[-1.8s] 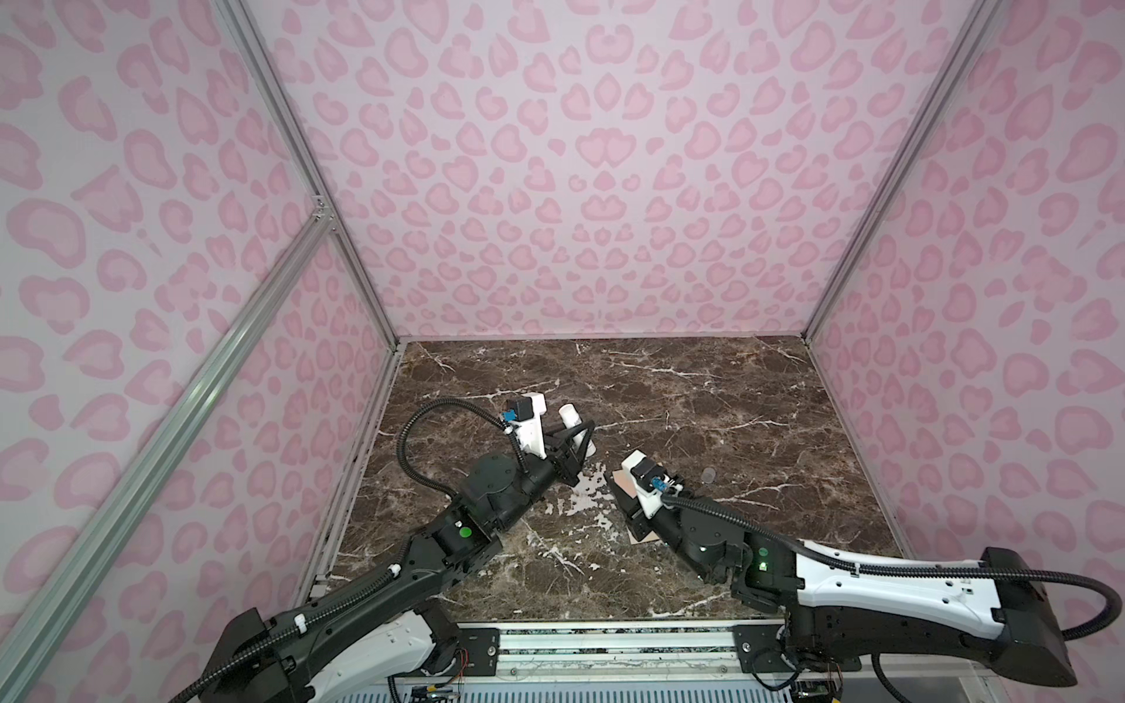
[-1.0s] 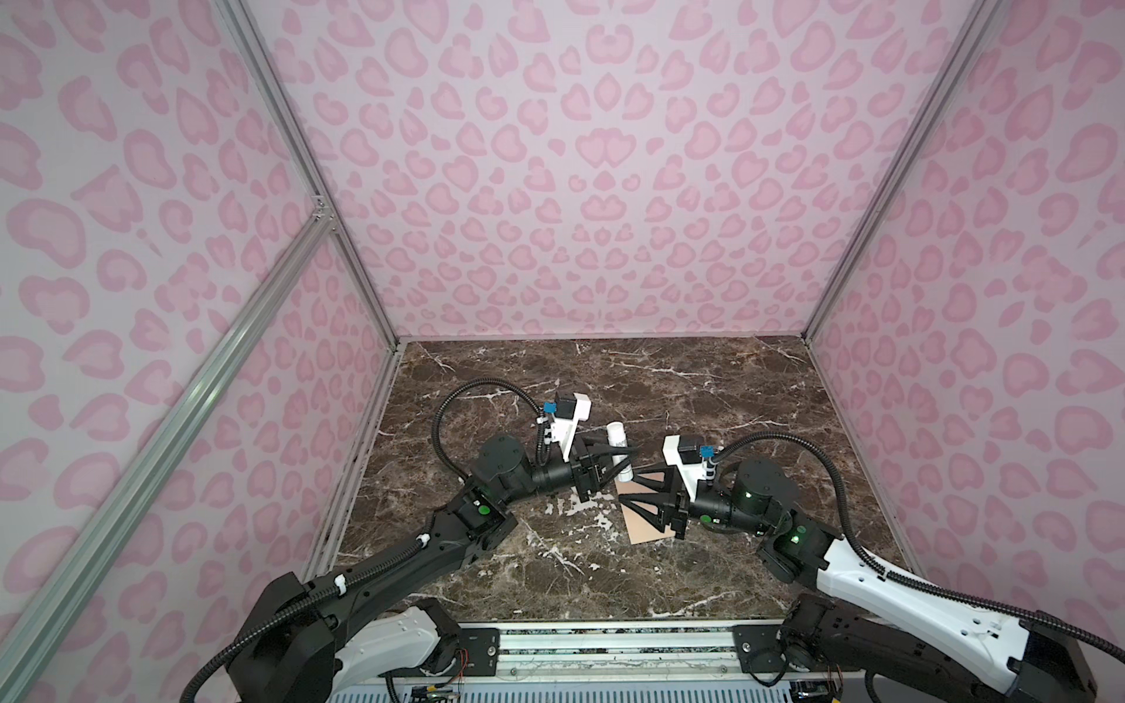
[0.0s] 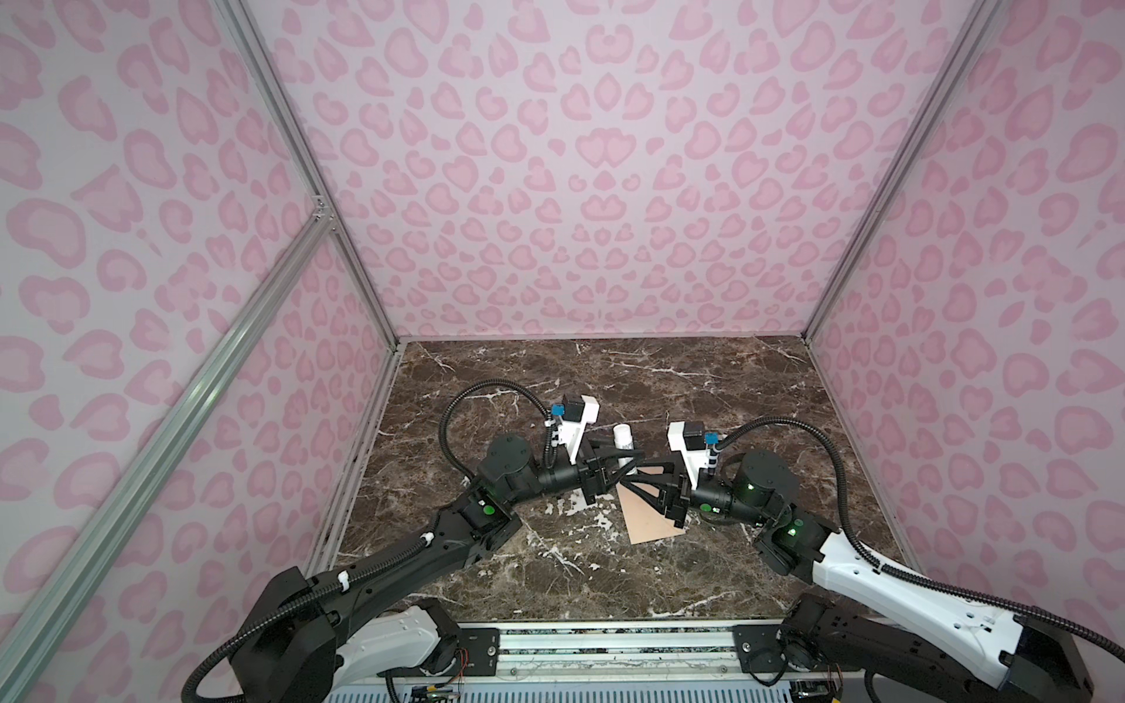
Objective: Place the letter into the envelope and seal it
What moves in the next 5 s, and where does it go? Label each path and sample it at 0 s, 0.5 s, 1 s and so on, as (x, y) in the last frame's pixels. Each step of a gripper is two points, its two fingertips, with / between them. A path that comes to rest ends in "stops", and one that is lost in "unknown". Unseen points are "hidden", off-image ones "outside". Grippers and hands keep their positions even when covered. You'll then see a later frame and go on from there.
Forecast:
white glue stick: (626, 452) (619, 445) (611, 435) (598, 431) (598, 434) (625, 445) (632, 447) (629, 443) (618, 436) (603, 432) (621, 446)
robot's left gripper: (639, 448)/(644, 456) (627, 434)/(634, 441) (618, 425)/(627, 430) (602, 422)/(612, 426) (601, 420)/(610, 424) (641, 439)/(646, 446) (647, 444)/(651, 451) (644, 437)/(649, 444) (627, 424)/(634, 430) (604, 419)/(613, 424) (627, 442)/(636, 448)
robot's right gripper: (621, 477)/(624, 468) (614, 468)/(621, 459) (609, 457)/(620, 451) (610, 465)/(629, 452) (642, 472)/(655, 457) (627, 487)/(635, 469) (631, 476)/(637, 462) (628, 466)/(632, 459) (614, 457)/(622, 450) (646, 463)/(666, 451) (721, 445)/(741, 444)

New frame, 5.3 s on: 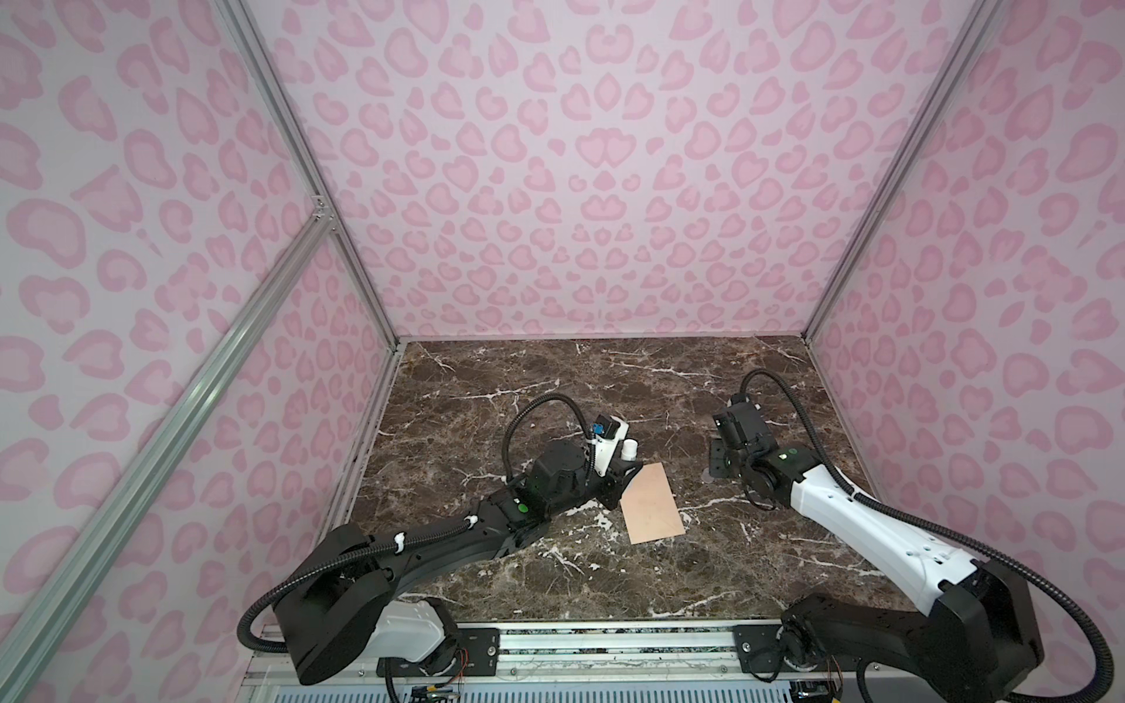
small translucent glue cap: (708, 475) (708, 475) (708, 475) hidden hidden (696, 448) (660, 464) (650, 462) (640, 460) (636, 459) (631, 461)
robot's right gripper: (718, 453)/(737, 454) (707, 468)/(726, 470) (705, 470)/(723, 472) (705, 473)/(720, 475) (706, 473)/(718, 474) (700, 448)/(710, 448) (655, 465)/(663, 462) (641, 460)/(647, 458) (633, 458)/(640, 456) (630, 456)/(636, 454) (624, 460)/(631, 457)

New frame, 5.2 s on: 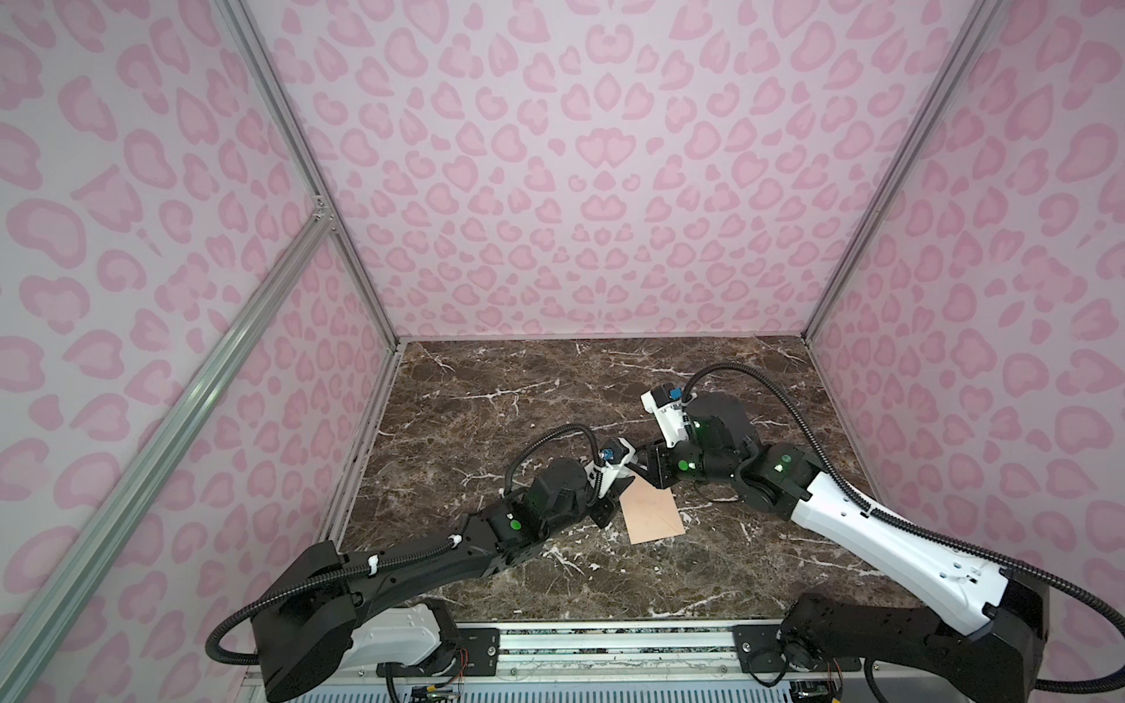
white glue stick: (615, 480) (606, 482) (611, 481) (605, 481) (587, 486) (563, 508) (558, 519) stops
small translucent glue cap: (629, 462) (621, 466) (626, 463) (629, 462) hidden hidden hidden hidden hidden (562, 501) (562, 501)
robot's left gripper: (626, 468)/(635, 478) (616, 472)/(626, 481) (621, 467)/(630, 476) (628, 467)/(637, 477) (583, 477)/(593, 483) (555, 513)/(566, 516) (546, 525)/(557, 526) (547, 519)/(568, 521) (541, 516)/(571, 518) (495, 439)/(542, 436) (417, 448)/(462, 430)
robot's right gripper: (621, 460)/(628, 457) (610, 464)/(617, 460) (616, 457)/(625, 453) (629, 442)/(645, 436) (672, 451)/(691, 449) (681, 458)/(700, 458) (686, 459)/(705, 460) (688, 458)/(707, 459) (690, 451)/(709, 452) (719, 436)/(740, 438) (762, 442)/(792, 445)

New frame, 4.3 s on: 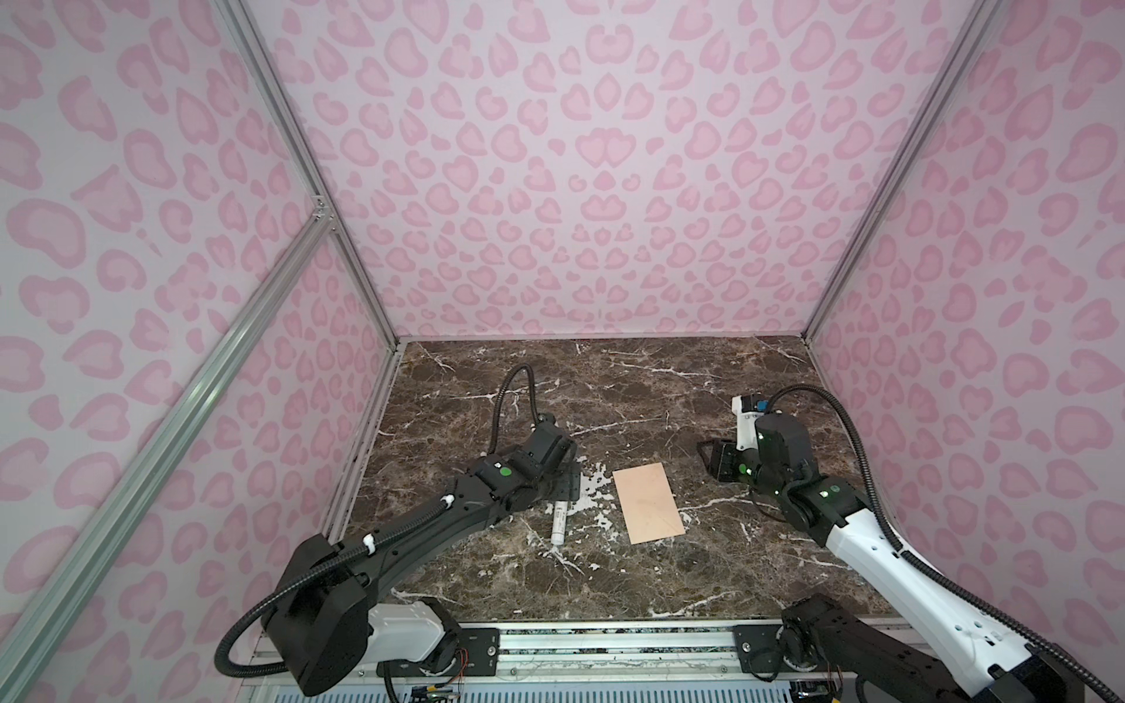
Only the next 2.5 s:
robot's left gripper: (536, 474)/(575, 476) (447, 440)/(493, 428) (401, 454)/(445, 433) (408, 441)/(452, 426) (417, 437)/(460, 427) (418, 437)/(461, 426)
robot's right gripper: (699, 445)/(718, 446) (744, 446)/(772, 447) (764, 441)/(793, 446) (752, 426)/(779, 429) (741, 425)/(786, 429) (741, 425)/(786, 429)

